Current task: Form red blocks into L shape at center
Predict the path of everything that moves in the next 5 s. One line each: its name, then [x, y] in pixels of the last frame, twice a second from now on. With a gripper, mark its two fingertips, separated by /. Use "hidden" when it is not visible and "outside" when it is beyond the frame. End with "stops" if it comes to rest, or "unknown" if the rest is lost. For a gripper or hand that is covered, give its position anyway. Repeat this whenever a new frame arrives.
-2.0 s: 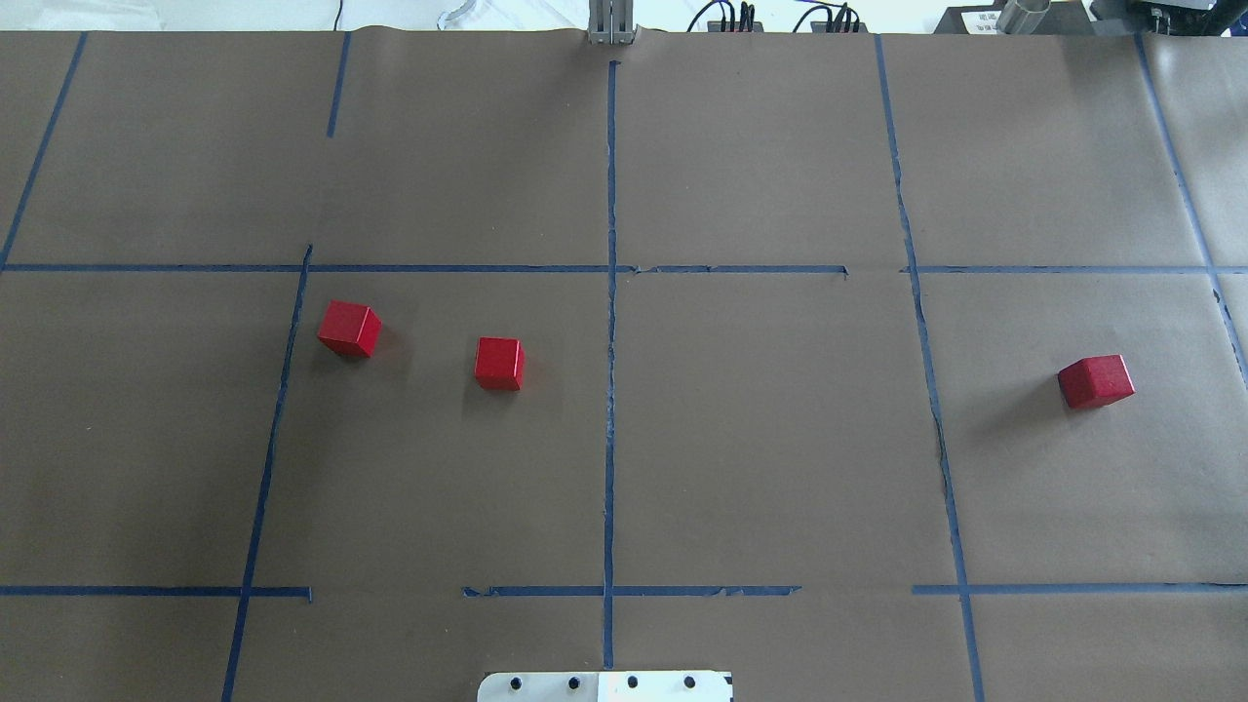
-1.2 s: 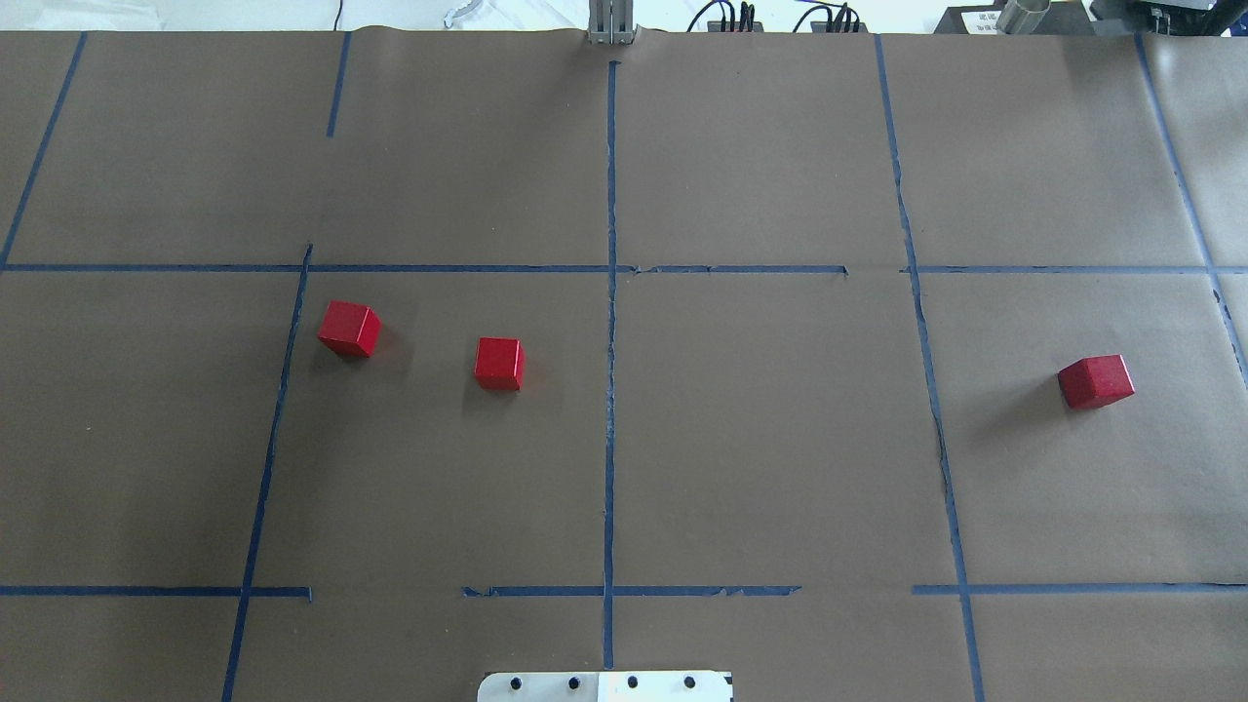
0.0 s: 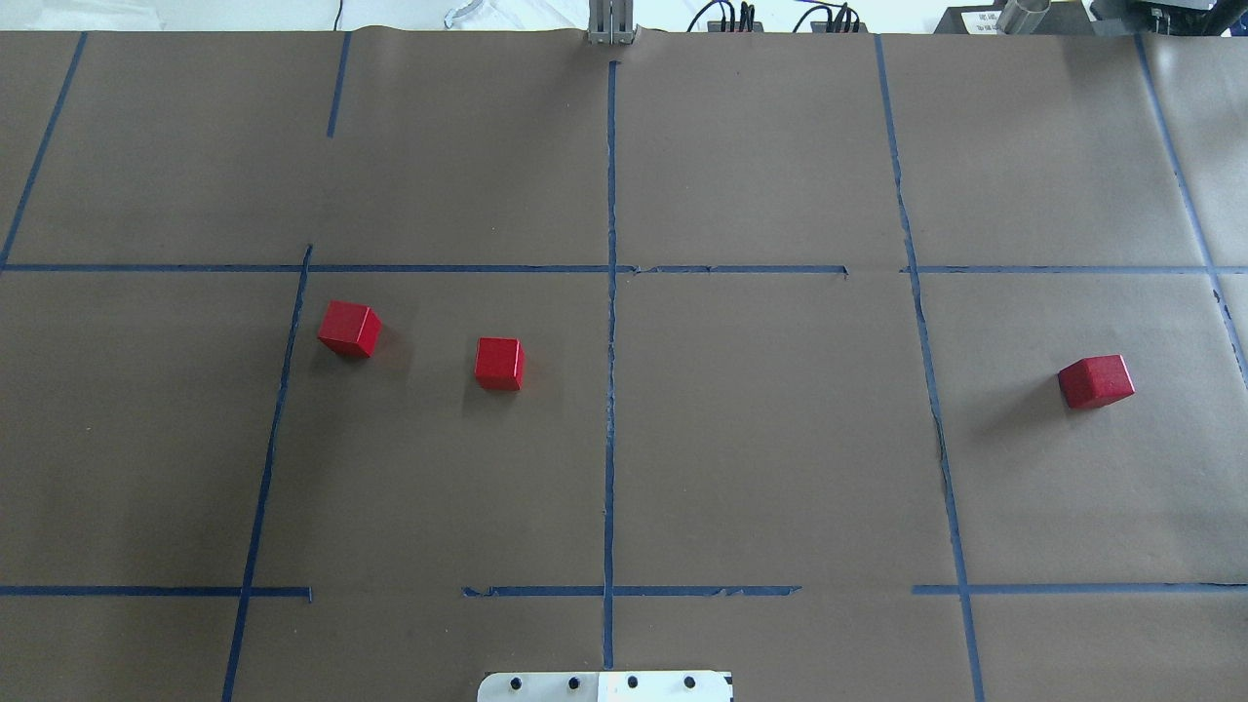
red cube: [1096, 382] [1096, 382] [1096, 382] [1096, 382] [1096, 382] [1094, 382] [1066, 371] [978, 329] [759, 351] [658, 381] [632, 400]
robot's right gripper: outside [1241, 331]/outside [1133, 345]/[1202, 335] [1083, 352]/[1148, 339] [1075, 366]/[1137, 352] [1068, 375]/[1125, 362] [1047, 358]/[1083, 349] [917, 315]/[955, 311] [730, 334]/[774, 337] [625, 368]/[670, 376] [611, 384]/[654, 389]

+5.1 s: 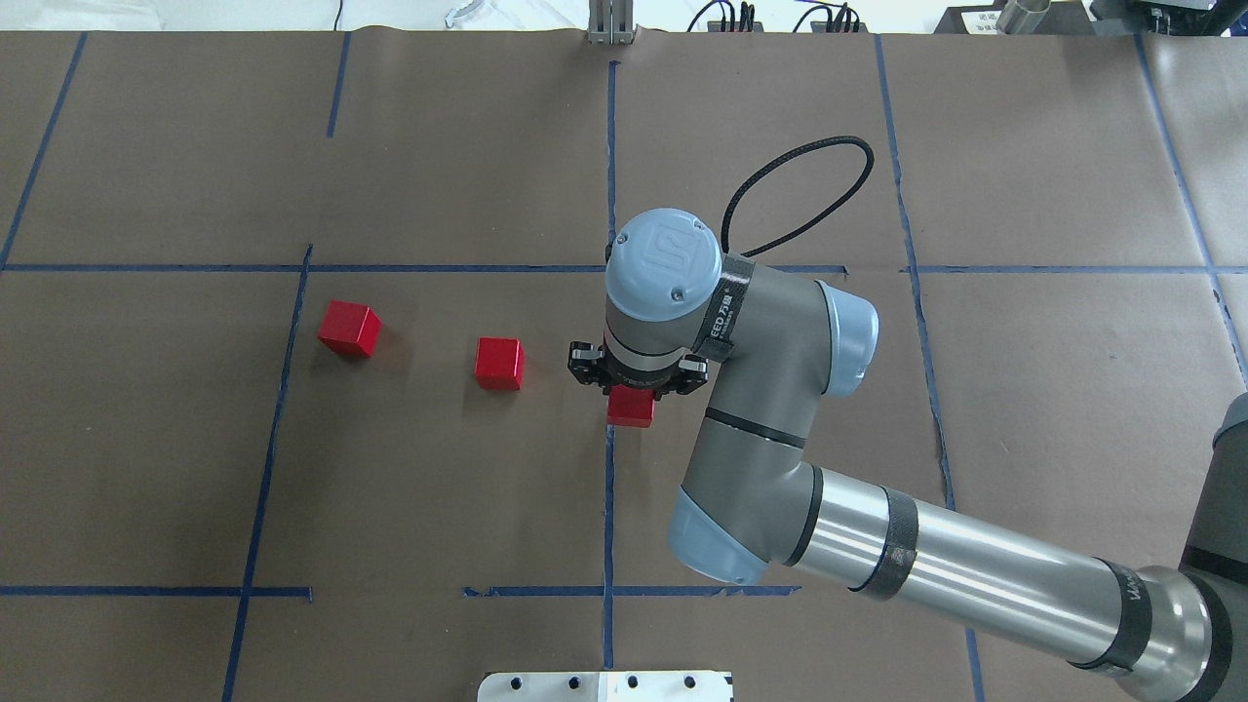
red cube: [630, 402] [620, 413] [613, 417] [609, 423] stops
robot's left gripper: outside outside outside outside outside outside outside [54, 245]/[117, 259] [305, 300]/[375, 309] [419, 349]/[493, 354] [449, 355]/[522, 350]
robot's right gripper: [610, 386]/[653, 391] [599, 398]/[643, 402] [594, 403]/[638, 407] [589, 410]/[632, 413] [588, 416]/[632, 419] [575, 413]/[644, 417] [586, 366]/[665, 373] [701, 358]/[781, 369] [773, 363]/[853, 376] [798, 370]/[878, 382] [803, 372]/[882, 384]

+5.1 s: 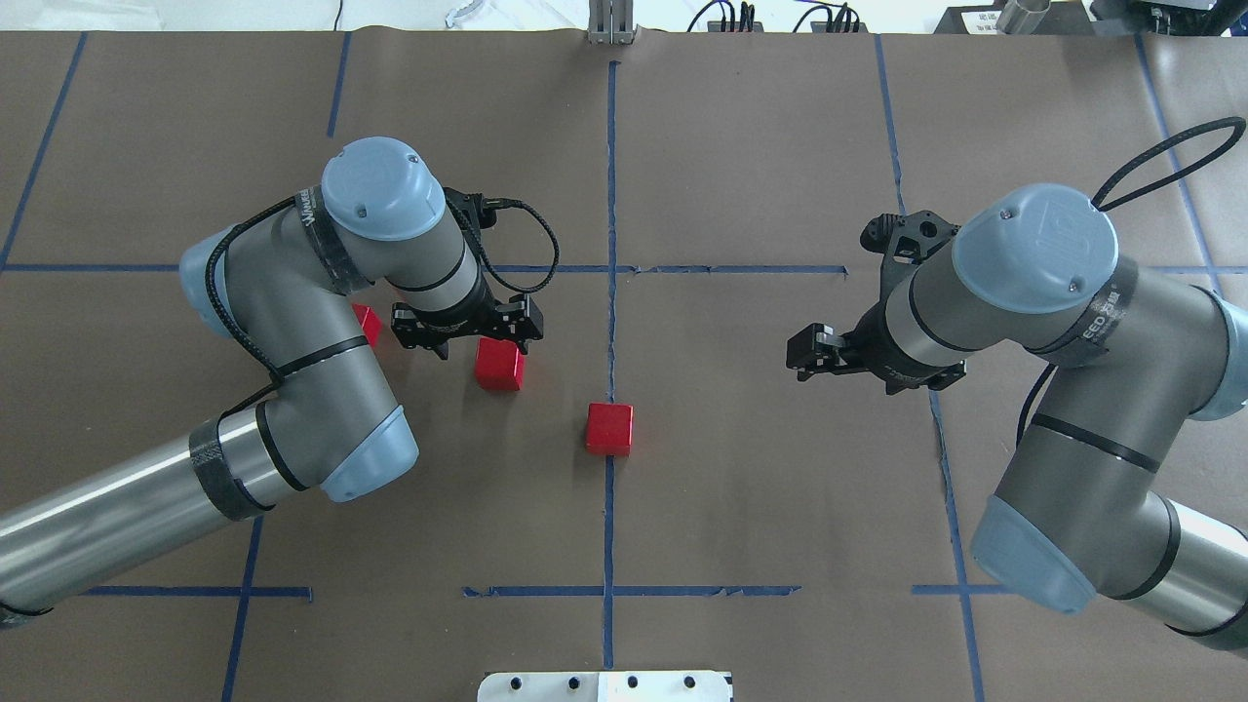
red cube: [499, 363] [499, 363] [499, 363] [510, 350] [550, 325] [588, 346] [603, 369] [607, 385] [609, 393] stops
robot's left gripper: [451, 355]/[524, 351] [461, 360]/[534, 357] [468, 368]/[535, 367] [491, 366]/[532, 366] [535, 333]/[578, 330] [580, 372]/[623, 368] [586, 390]/[628, 387] [587, 401]/[629, 399] [590, 408]/[632, 407] stops
robot's right gripper: [803, 373]/[883, 385] [807, 376]/[887, 388] [805, 376]/[885, 388] [802, 375]/[882, 387] [810, 366]/[891, 379] [844, 364]/[925, 376] stops

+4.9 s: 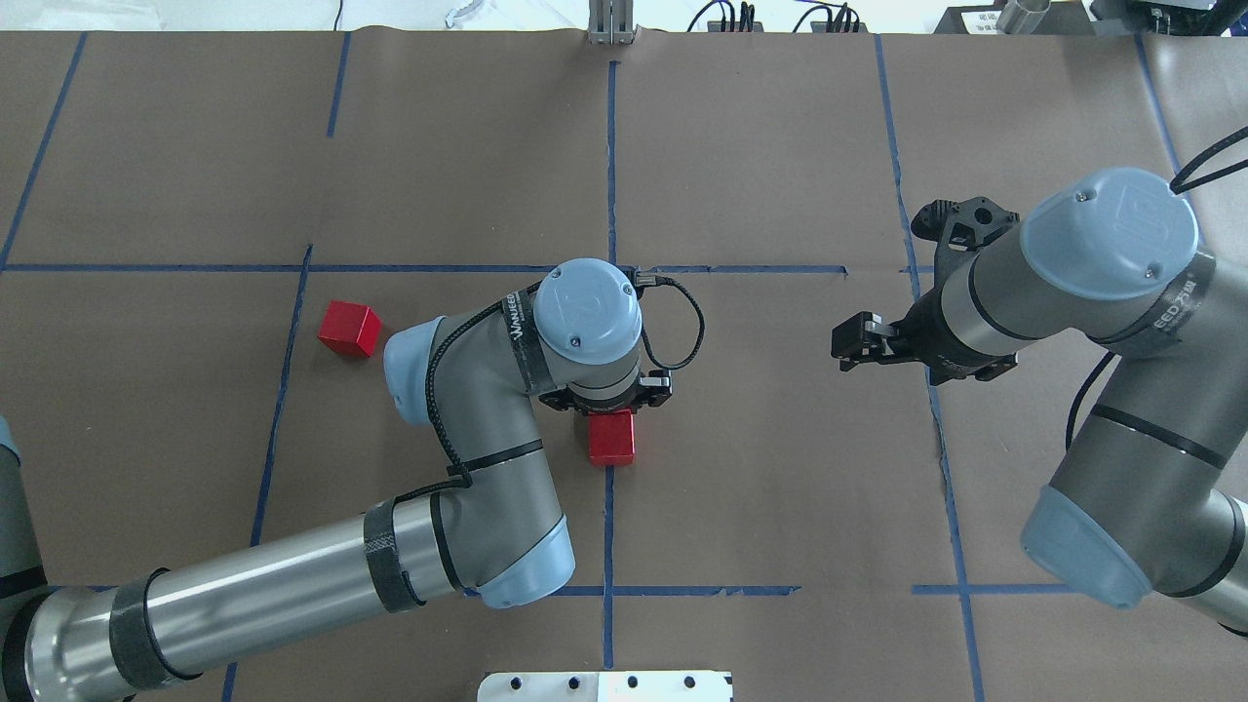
robot's left gripper: [591, 410]/[633, 409] [593, 414]/[635, 413] [587, 416]/[641, 415] [581, 400]/[655, 398] [508, 316]/[585, 314] [347, 244]/[419, 260] [298, 274]/[368, 281] [312, 304]/[384, 307] [320, 318]/[392, 323] stops

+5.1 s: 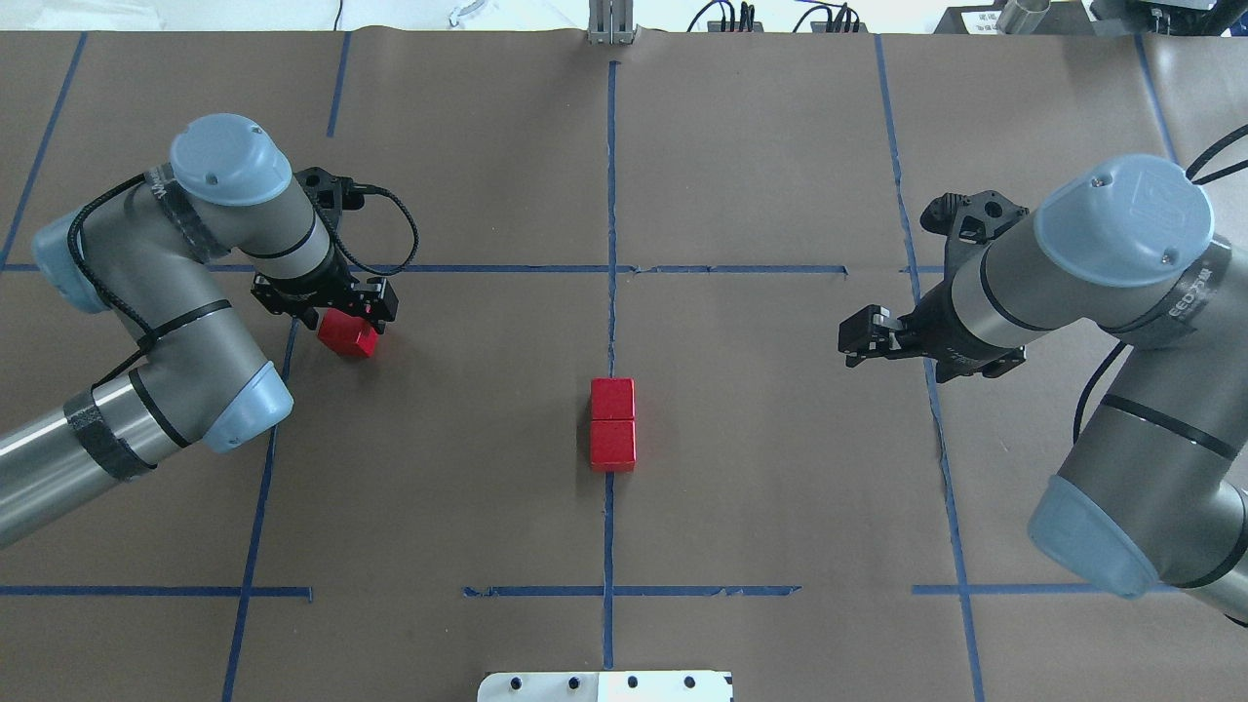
red cube: [349, 330] [357, 326] [433, 314] [468, 339] [502, 365] [532, 387] [552, 397] [561, 401] stops
robot's left gripper: [314, 325]/[384, 329] [345, 320]/[387, 322] [409, 313]/[451, 304] [478, 364]/[511, 335] [505, 399]/[521, 359] [526, 412]/[530, 369] [551, 424]/[550, 381] [562, 426]/[561, 384] stops
robot's right gripper: [851, 359]/[933, 373] [851, 359]/[932, 373] [853, 355]/[935, 370] [870, 345]/[952, 361] [872, 344]/[954, 360] [873, 344]/[956, 361] stops

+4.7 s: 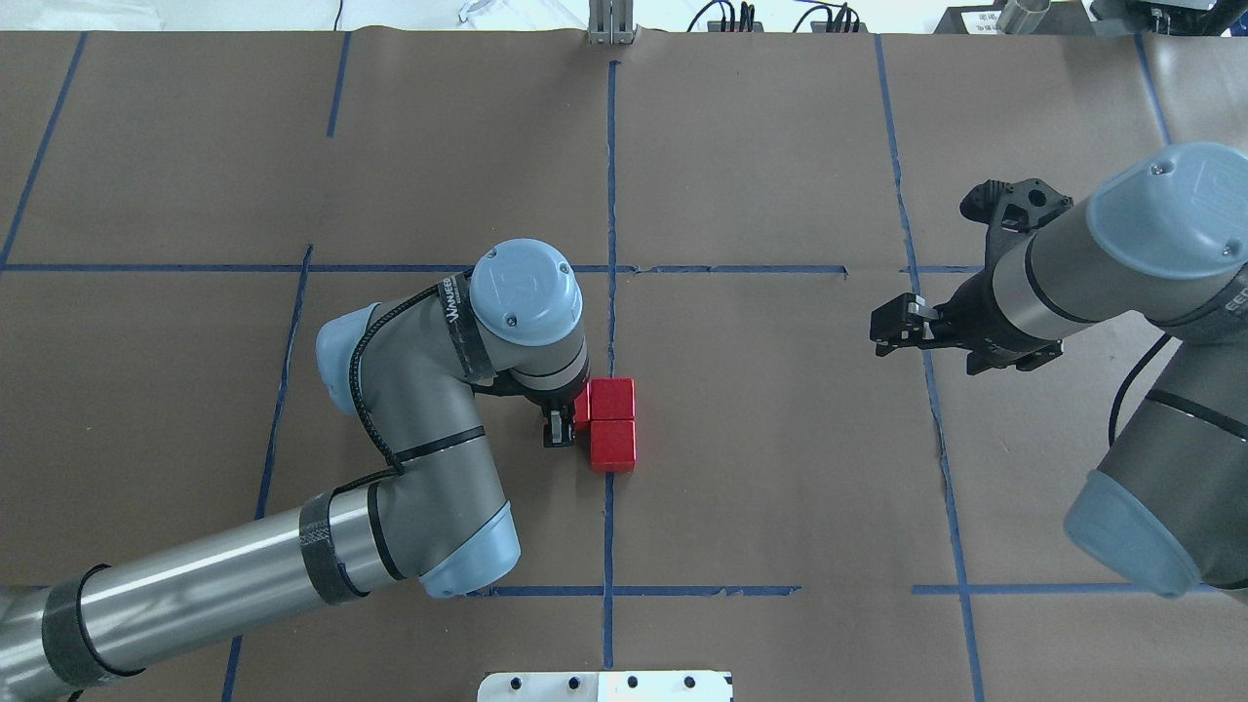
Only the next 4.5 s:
robot's left gripper: [566, 429]/[565, 386] [570, 440]/[569, 369] [567, 419]/[572, 345] [484, 368]/[524, 297] [343, 305]/[416, 259] [172, 245]/[257, 234] outside/[50, 225] outside outside outside
robot's right gripper: [881, 348]/[964, 365] [881, 349]/[964, 365] [885, 342]/[968, 360] [939, 312]/[1022, 329] [1071, 268]/[1152, 279] [1211, 250]/outside outside outside outside outside

